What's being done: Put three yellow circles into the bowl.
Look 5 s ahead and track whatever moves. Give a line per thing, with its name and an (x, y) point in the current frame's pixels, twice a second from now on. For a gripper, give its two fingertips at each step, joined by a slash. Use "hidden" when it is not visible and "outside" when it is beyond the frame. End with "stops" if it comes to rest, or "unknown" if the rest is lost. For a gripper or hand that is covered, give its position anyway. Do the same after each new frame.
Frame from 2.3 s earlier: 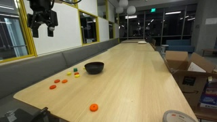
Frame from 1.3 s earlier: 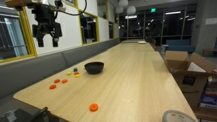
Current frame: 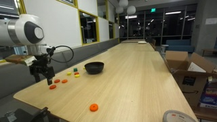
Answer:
red-orange disc: (53, 87) (53, 87) (53, 87) (53, 87) (53, 87) (55, 85) (60, 76) (71, 62) (84, 53) (87, 56) (91, 68)
gripper: (50, 84)/(39, 82) (55, 84)/(45, 82) (56, 87)/(46, 85) (59, 88)/(49, 87) (58, 87)/(52, 87) (58, 85)/(54, 85) (62, 76)/(58, 76) (75, 61)/(71, 60) (87, 53)/(83, 52) (90, 56)/(86, 55) (91, 60)/(86, 58)

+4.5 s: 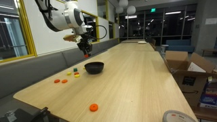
red-orange disc: (87, 56) (91, 68) hidden hidden hidden hidden hidden hidden hidden hidden hidden
gripper: (90, 56)/(86, 55) (91, 60)/(86, 58) (89, 62)/(82, 60) (67, 70)/(58, 68) (53, 79)/(43, 77) (53, 81)/(43, 78) (57, 81)/(47, 79) (57, 83)/(47, 82) (58, 81)/(47, 82) stops

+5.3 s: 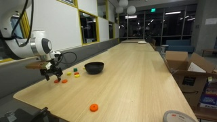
red-orange disc: (57, 81) (57, 81) (57, 81) (57, 81) (57, 81) (57, 81) (61, 77) (71, 69) (80, 61) (87, 59) (87, 62)
gripper: (59, 80)/(49, 80) (61, 80)/(50, 80) (61, 80)/(51, 80) (61, 81)/(50, 81) (61, 82)/(50, 82) (59, 81)/(54, 81) (61, 80)/(57, 80) (70, 69)/(66, 70) (83, 59)/(78, 59) (91, 58)/(87, 58) (89, 62)/(86, 62)

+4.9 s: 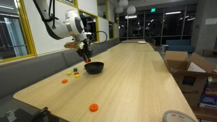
red-orange disc: (87, 61) (87, 63) (97, 67) (96, 68) stops
gripper: (90, 61)/(86, 61) (90, 63)/(86, 62) (92, 62)/(85, 61) (82, 64)/(74, 62) (67, 72)/(59, 70) (64, 79)/(56, 76) (64, 83)/(56, 81) (67, 83)/(59, 82) (67, 82)/(59, 80) (69, 81)/(61, 79) (69, 81)/(61, 80)

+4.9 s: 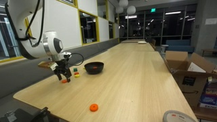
orange disc: (65, 81) (64, 81) (64, 81) (65, 79) (73, 72) (82, 64) (88, 61) (92, 64) (95, 67) stops
gripper: (69, 81)/(61, 80) (69, 81)/(61, 80) (67, 82)/(61, 80) (66, 80)/(62, 79) (73, 67)/(70, 67) (84, 61)/(80, 61) (91, 61)/(88, 61) (92, 64)/(88, 63) (92, 64)/(85, 63) (88, 48)/(80, 48) (78, 32)/(68, 34)

